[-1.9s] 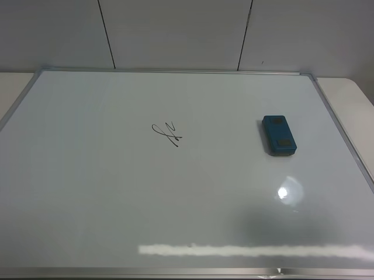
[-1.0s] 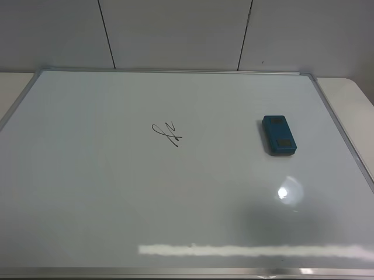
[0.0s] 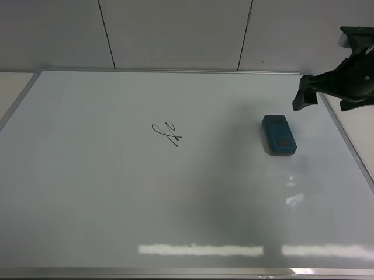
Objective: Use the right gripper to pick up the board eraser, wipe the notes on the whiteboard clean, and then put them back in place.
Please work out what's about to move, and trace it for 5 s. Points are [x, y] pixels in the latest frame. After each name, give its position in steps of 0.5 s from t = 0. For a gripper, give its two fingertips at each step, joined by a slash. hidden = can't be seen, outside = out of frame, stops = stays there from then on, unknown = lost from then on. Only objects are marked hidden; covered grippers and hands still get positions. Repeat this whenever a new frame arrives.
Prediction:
black robot gripper: [294, 109]/[342, 110] [275, 128]/[316, 133] [264, 126]/[306, 132] [265, 129]/[307, 135] [262, 132]/[304, 135] [259, 135]/[300, 136] [257, 138]/[297, 138] [256, 138]/[296, 138] [260, 140]/[289, 138] stops

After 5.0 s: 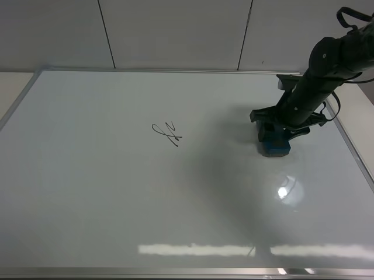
blue board eraser: [273, 136] [271, 121] [268, 105] [218, 85] [165, 97] [156, 132] [157, 134] [160, 136] [174, 130] [187, 124] [177, 131]
black robot gripper: [260, 140]/[288, 138] [257, 125]/[285, 123] [255, 110]/[283, 107] [205, 90]/[233, 83] [154, 103]/[179, 92] [145, 140]/[169, 127] [146, 142]/[170, 129] [150, 144]/[173, 131] [164, 138]/[187, 126] [178, 131]/[200, 120] [168, 139]/[190, 127]

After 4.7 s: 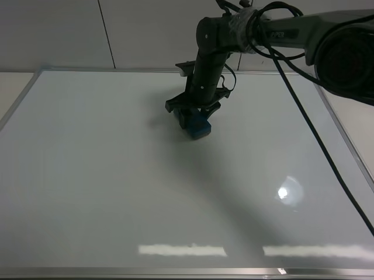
blue board eraser: [192, 121] [168, 136] [144, 151] [160, 141] [181, 127] [217, 118] [263, 114] [311, 148] [320, 157] [319, 160] [318, 164]
black robot gripper: [183, 128]/[205, 118] [159, 145]/[181, 132] [136, 162]/[157, 145] [150, 151]/[172, 136] [171, 137]/[193, 125] [204, 128]/[230, 118] [247, 123]/[278, 113] [294, 157]/[326, 152] [303, 166]/[335, 162] [303, 169]/[335, 165] [303, 172]/[334, 168]

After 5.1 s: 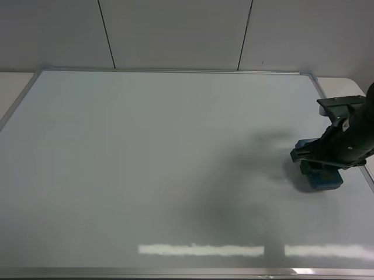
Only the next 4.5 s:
black robot gripper: [303, 173]/[334, 169] [299, 174]/[336, 169] [295, 175]/[338, 170] [293, 166]/[340, 162] [292, 150]/[341, 149] [318, 97]/[373, 103] outside outside outside outside

